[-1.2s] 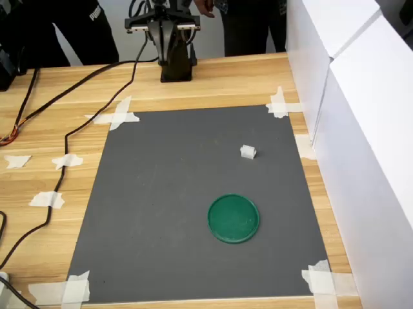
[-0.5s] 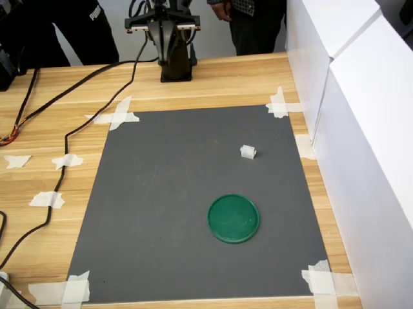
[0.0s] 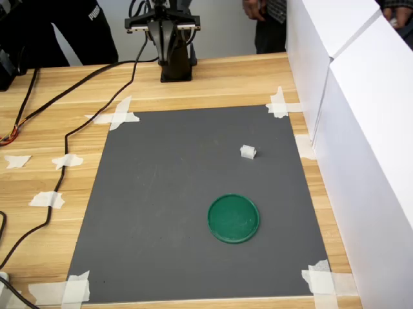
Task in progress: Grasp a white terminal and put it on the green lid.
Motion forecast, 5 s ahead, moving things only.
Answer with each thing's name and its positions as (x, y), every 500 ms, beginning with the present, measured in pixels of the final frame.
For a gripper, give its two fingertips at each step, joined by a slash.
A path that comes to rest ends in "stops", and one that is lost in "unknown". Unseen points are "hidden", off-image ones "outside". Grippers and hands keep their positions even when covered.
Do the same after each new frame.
gripper: (165, 64)/(165, 64) (162, 67)/(162, 67) (165, 68)/(165, 68) (186, 57)/(186, 57) (217, 62)/(206, 73) (235, 52)/(216, 75) (252, 81)/(237, 108) (254, 107)/(243, 134) (257, 119)/(246, 147) (258, 126)/(247, 154) (252, 134)/(241, 161)

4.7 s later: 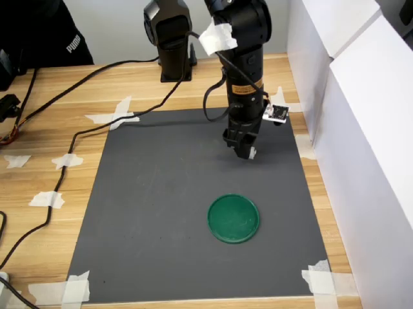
white terminal: (248, 152) (248, 152) (248, 152) (246, 146) (254, 131) (238, 168) (235, 198) (231, 205) (228, 207) stops
gripper: (254, 130)/(243, 157) (253, 138)/(242, 164) (251, 144)/(244, 162) (247, 148)/(244, 151) (253, 126)/(251, 130) (234, 167)/(230, 171) (236, 199)/(233, 203) (240, 199)/(226, 214) (254, 185)/(225, 208) (215, 105)/(212, 106) (135, 58)/(135, 58)

